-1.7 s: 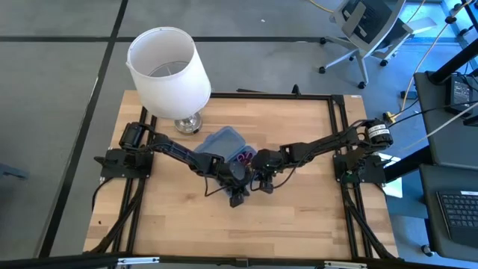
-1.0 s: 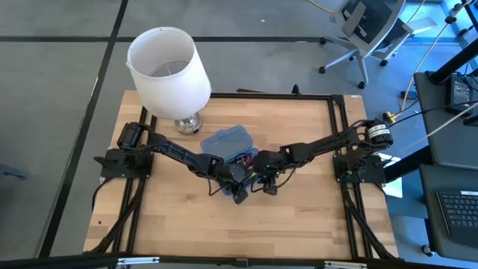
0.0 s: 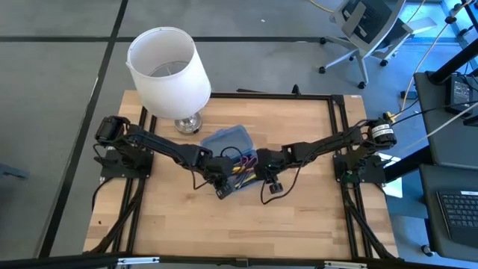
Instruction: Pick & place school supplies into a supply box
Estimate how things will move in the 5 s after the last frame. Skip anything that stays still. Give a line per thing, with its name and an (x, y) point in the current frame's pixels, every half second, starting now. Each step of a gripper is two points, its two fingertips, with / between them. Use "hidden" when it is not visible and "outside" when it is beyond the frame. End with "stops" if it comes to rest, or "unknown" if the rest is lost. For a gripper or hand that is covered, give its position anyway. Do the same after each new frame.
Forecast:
blue plastic supply box: (235, 158) (237, 161) (240, 163) (244, 167) (246, 170) stops
robot's left gripper: (226, 185)/(226, 185) (227, 184)/(227, 184) (227, 183)/(227, 183) (227, 183)/(227, 183) (226, 186)/(226, 186) (231, 196)/(231, 196) (231, 208)/(231, 210) (231, 200)/(231, 205) (230, 201)/(230, 205) stops
robot's right gripper: (258, 180)/(257, 174) (258, 184)/(257, 179) (262, 188)/(260, 183) (263, 195)/(261, 190) (262, 201)/(260, 196) (261, 191)/(260, 186) (260, 189)/(259, 183) (261, 185)/(260, 179) (261, 181)/(260, 176) (269, 170)/(270, 165) (279, 169)/(281, 165)

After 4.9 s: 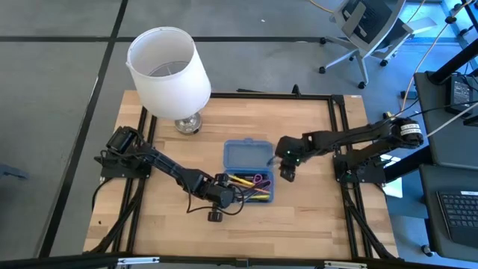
blue plastic supply box: (248, 171) (248, 171) (247, 172) (247, 172) (249, 182) stops
robot's left gripper: (228, 202)/(228, 203) (228, 203)/(228, 203) (228, 203)/(228, 203) (228, 203)/(228, 203) (230, 200)/(230, 200) (233, 200)/(233, 200) (234, 200)/(234, 201) (237, 195)/(237, 201) (241, 192)/(240, 201) (242, 189)/(241, 197) (242, 194)/(241, 202)
robot's right gripper: (280, 169)/(281, 164) (277, 167)/(278, 162) (272, 165)/(273, 160) (265, 156)/(266, 150) (264, 161)/(264, 156) (266, 171)/(265, 166) stops

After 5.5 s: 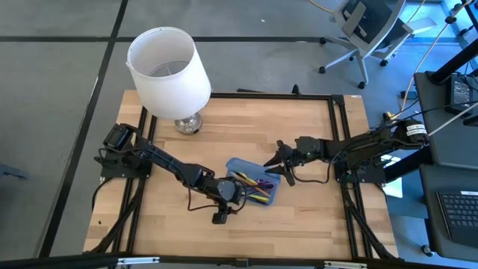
robot's left gripper: (239, 205)/(237, 213) (225, 225)/(225, 231) (190, 248)/(193, 252) (212, 240)/(213, 243) (246, 193)/(246, 197) (237, 203)/(239, 208) (237, 207)/(239, 212) (244, 205)/(245, 210) (243, 205)/(244, 213) (237, 202)/(239, 209) (235, 206)/(237, 213)
robot's right gripper: (265, 172)/(264, 166) (268, 183)/(266, 178) (269, 189)/(267, 183) (269, 194)/(267, 189) (266, 197)/(264, 191) (268, 197)/(266, 192) (269, 197)/(267, 192) (267, 193)/(265, 187) (266, 190)/(264, 184) (252, 191)/(251, 185) (249, 197)/(248, 192)

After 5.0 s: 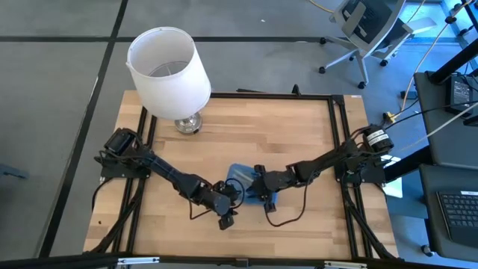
blue plastic supply box: (252, 185) (255, 185) (259, 186) (262, 186) (262, 185) (261, 185) (261, 185) (258, 185) stops
robot's left gripper: (235, 206)/(237, 213) (235, 203)/(238, 210) (234, 203)/(237, 210) (241, 192)/(244, 199) (247, 172)/(249, 179) (242, 176)/(244, 183) (241, 177)/(243, 184) (238, 175)/(240, 182) (229, 153)/(230, 162) (211, 148)/(211, 156) (196, 142)/(197, 149)
robot's right gripper: (249, 197)/(248, 192) (252, 198)/(251, 192) (259, 201)/(256, 195) (262, 196)/(260, 190) (274, 188)/(274, 182) (280, 182)/(280, 176) (279, 182)/(279, 177) (273, 181)/(273, 175) (295, 166)/(295, 160) (300, 169)/(299, 163) (307, 161)/(306, 156)

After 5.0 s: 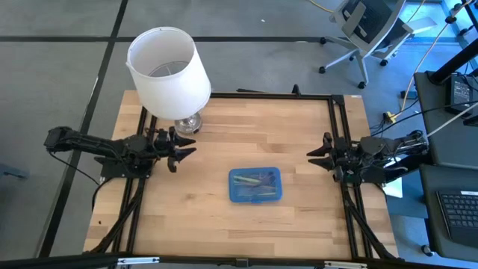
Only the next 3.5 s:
robot's left gripper: (196, 142)/(197, 149) (190, 138)/(191, 145) stops

